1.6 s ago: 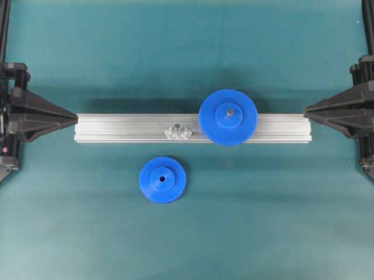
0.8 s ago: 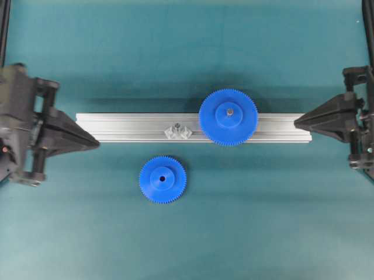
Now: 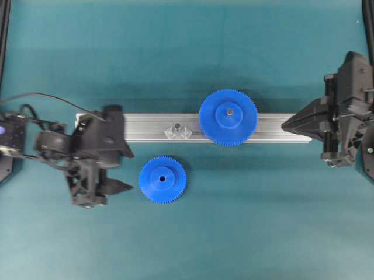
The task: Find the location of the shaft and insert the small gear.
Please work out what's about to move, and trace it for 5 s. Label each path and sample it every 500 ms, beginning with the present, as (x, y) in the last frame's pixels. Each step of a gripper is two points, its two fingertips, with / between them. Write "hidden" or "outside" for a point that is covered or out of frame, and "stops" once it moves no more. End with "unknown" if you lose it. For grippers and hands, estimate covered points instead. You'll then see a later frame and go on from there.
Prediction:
small blue gear: (162, 180) (162, 180) (162, 180) (162, 180) (162, 180) (162, 180) (162, 180) (162, 180) (168, 177) (177, 163) (182, 142)
robot's left gripper: (141, 152)/(138, 192) (165, 163)/(162, 201) (174, 162)/(171, 198) (175, 160)/(173, 197) (174, 164)/(171, 200) (174, 164)/(171, 200) (175, 164)/(172, 200) (174, 166)/(172, 200) (177, 169)/(175, 196) (189, 148)/(187, 178) (194, 122)/(193, 152)
robot's right gripper: (285, 124)/(285, 122) (278, 127)/(278, 125) (276, 127)/(276, 124) (274, 125)/(275, 123) (275, 126)/(275, 123) (276, 127)/(276, 124) (275, 126)/(275, 124) (275, 126)/(276, 124) (276, 127)/(276, 124) (276, 127)/(277, 124) (281, 125)/(282, 122)

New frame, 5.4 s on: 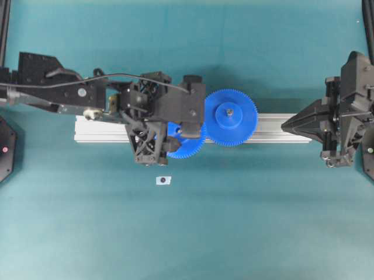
small blue gear: (181, 134) (179, 127) (178, 132) (186, 129) (178, 127) (178, 127) (178, 128) (178, 131) stops
robot's left gripper: (193, 117)/(192, 147) (193, 107)/(191, 139) (192, 117)/(190, 146) (186, 111)/(184, 139) (174, 108)/(173, 136) (176, 111)/(174, 139) (177, 113)/(174, 141) (183, 116)/(180, 155) (189, 109)/(186, 152) (165, 107)/(163, 151) (145, 105)/(143, 146)
robot's right gripper: (285, 124)/(285, 122) (285, 123)/(285, 121) (285, 123)/(285, 121) (285, 123)/(285, 121) (286, 124)/(286, 121) (286, 123)/(286, 121) (286, 123)/(286, 121) (286, 124)/(287, 121) (288, 124)/(288, 121) (291, 122)/(291, 119) (300, 122)/(301, 120)

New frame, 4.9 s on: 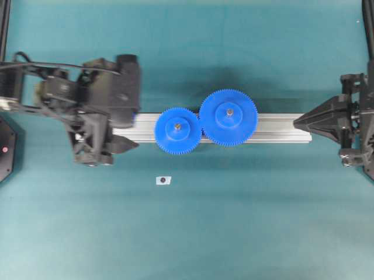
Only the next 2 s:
robot's left gripper: (149, 105)/(147, 148) (137, 112)/(136, 140) (119, 108)/(118, 137) (118, 109)/(117, 137) (115, 109)/(114, 137)
robot's right gripper: (298, 121)/(298, 119) (305, 122)/(305, 119) (306, 120)/(306, 118) stops

